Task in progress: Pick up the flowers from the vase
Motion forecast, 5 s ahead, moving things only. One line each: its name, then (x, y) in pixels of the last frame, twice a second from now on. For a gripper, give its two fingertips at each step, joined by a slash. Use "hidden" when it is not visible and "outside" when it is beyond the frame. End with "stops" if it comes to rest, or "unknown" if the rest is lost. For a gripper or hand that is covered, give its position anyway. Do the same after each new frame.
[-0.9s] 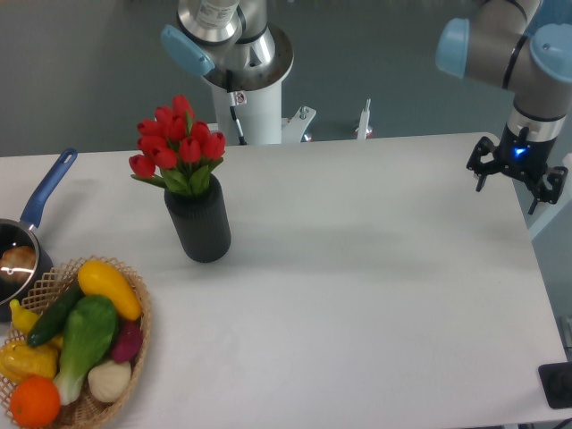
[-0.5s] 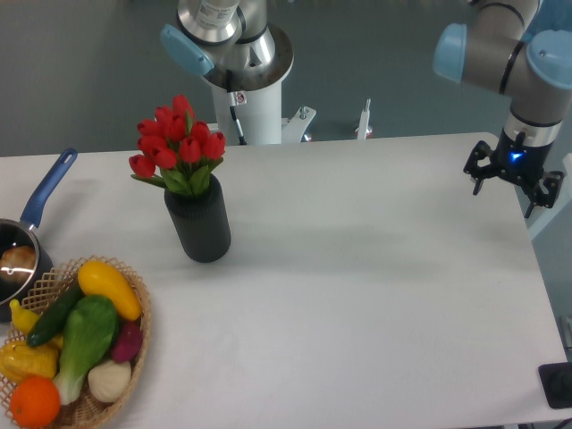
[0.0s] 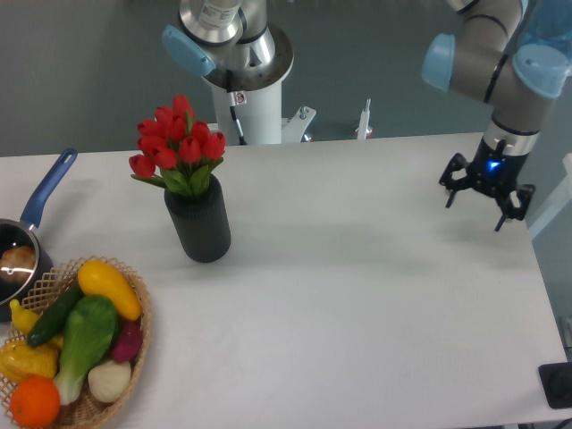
red tulip bouquet: (181, 157) (181, 157) (181, 157) (181, 157) (181, 157) (181, 157) (175, 161) (170, 156) (170, 145) (161, 119) (158, 94)
gripper: (495, 226)/(450, 205) (453, 220)/(408, 199) (415, 211)/(367, 188) (348, 207)/(304, 178) (286, 186)/(250, 154) (227, 187)/(200, 150) (188, 179)/(180, 165) (185, 173)/(185, 173) (187, 166)/(187, 166) (178, 142)/(178, 142) (174, 117)/(174, 117)

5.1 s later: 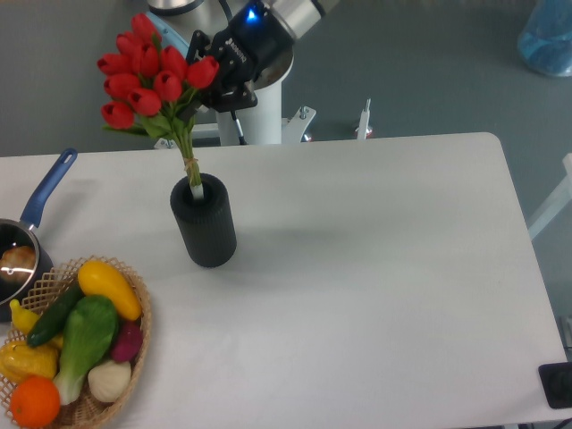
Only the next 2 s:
red tulip bouquet: (159, 89) (181, 70) (234, 66) (355, 93) (422, 107)
gripper: (177, 113)/(177, 113) (198, 92)/(198, 92) (242, 83)/(242, 83) (398, 112)/(398, 112) (472, 121)/(472, 121)

